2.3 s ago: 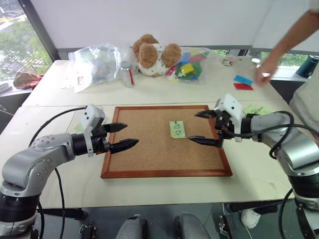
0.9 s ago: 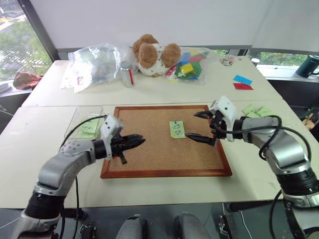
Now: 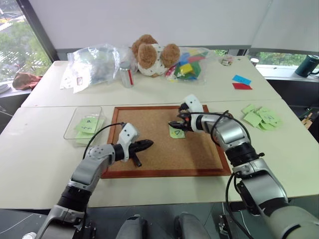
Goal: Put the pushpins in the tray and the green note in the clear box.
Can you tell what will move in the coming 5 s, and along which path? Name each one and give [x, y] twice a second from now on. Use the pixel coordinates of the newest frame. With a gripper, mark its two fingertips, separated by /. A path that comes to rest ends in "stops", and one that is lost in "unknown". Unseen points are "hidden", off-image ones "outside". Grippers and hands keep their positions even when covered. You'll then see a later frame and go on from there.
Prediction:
dark green pushpin: hidden hidden [188, 113] [220, 113] [214, 121] hidden hidden hidden hidden [216, 122] [216, 122]
white pushpin: [183, 135] [183, 136] [182, 136] [182, 136] [182, 136] [182, 136] [182, 136] [182, 136] [183, 131] [207, 120] [220, 120]
right gripper: [176, 116]/[168, 123] [176, 118]/[172, 122] [187, 111]/[186, 112] [219, 111]/[219, 113] [213, 119]/[212, 121] [199, 122]/[195, 127] [187, 124]/[181, 132] [183, 132]/[181, 136] [182, 129]/[182, 131] [206, 119]/[206, 120] [219, 118]/[218, 119]

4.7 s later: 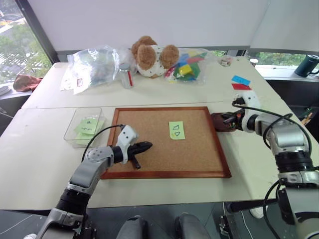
white pushpin: [223, 116] [219, 122] hidden [221, 123] [221, 123] [221, 123] hidden hidden hidden hidden hidden
green note with drawn shapes: [176, 130] [176, 130] [176, 130] [176, 130] [176, 130] [176, 130] [178, 119] [174, 125] [170, 131] [168, 130] [165, 128]
left gripper: [152, 143]/[153, 144] [151, 143]/[152, 144] [151, 143]/[152, 144] [152, 143]/[153, 144] [151, 143]/[152, 145] [152, 143]/[153, 145] [152, 140]/[155, 144] [165, 110]/[163, 113] [176, 120]/[172, 124] [176, 123]/[174, 127] [173, 125]/[172, 127]
right gripper: [222, 115]/[221, 116] [218, 120]/[216, 121] [220, 106]/[206, 116] [180, 123]/[170, 135] [175, 130]/[170, 136] [173, 134]/[172, 135] [174, 121]/[174, 122] [170, 128]/[170, 130] [165, 134]/[164, 135] [164, 133]/[164, 135] [165, 130]/[165, 133]

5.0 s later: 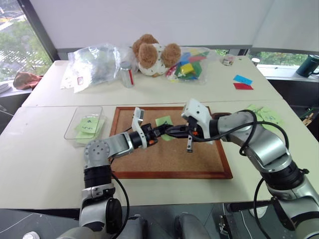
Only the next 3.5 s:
green note with drawn shapes: [165, 128] [164, 129] [160, 125] [152, 119] [144, 113] [116, 112] [87, 119] [82, 121]
left gripper: [173, 125]/[172, 127] [171, 126]/[170, 127] [166, 122]/[165, 123] [157, 115]/[157, 116] [149, 107]/[149, 109] [120, 105]/[123, 107] [90, 114]/[97, 116] [76, 100]/[97, 105]
right gripper: [165, 130]/[165, 133] [175, 117]/[175, 119] [223, 109]/[223, 111] [213, 105]/[209, 115] [202, 102]/[194, 119] [189, 107]/[182, 128] [183, 111]/[178, 133] [184, 114]/[179, 136]

